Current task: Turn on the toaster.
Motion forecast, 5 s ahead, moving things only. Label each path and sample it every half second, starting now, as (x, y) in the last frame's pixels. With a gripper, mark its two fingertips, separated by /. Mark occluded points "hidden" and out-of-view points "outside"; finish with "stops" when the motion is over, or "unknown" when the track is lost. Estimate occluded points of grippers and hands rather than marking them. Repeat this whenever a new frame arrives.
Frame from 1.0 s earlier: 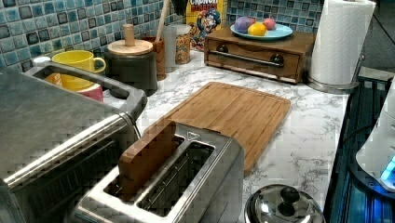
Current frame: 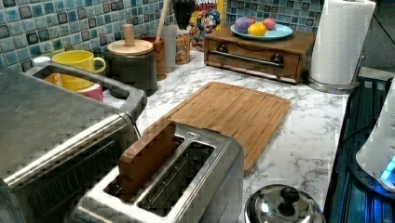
brown toy bread slice: (149, 162) (149, 162) (149, 162) (149, 162) (149, 162) (149, 162) (149, 162) (149, 164) (149, 174) (147, 184) (148, 187)
black robot gripper: (181, 30)/(185, 29) (192, 58)/(196, 57) (209, 89)/(214, 88) (210, 103)/(215, 102) (205, 111)/(210, 110) (205, 119)/(210, 118) (207, 130)/(212, 130) (209, 136)/(215, 136) (213, 143)/(218, 142) (208, 151)/(214, 149) (207, 154)/(213, 152)

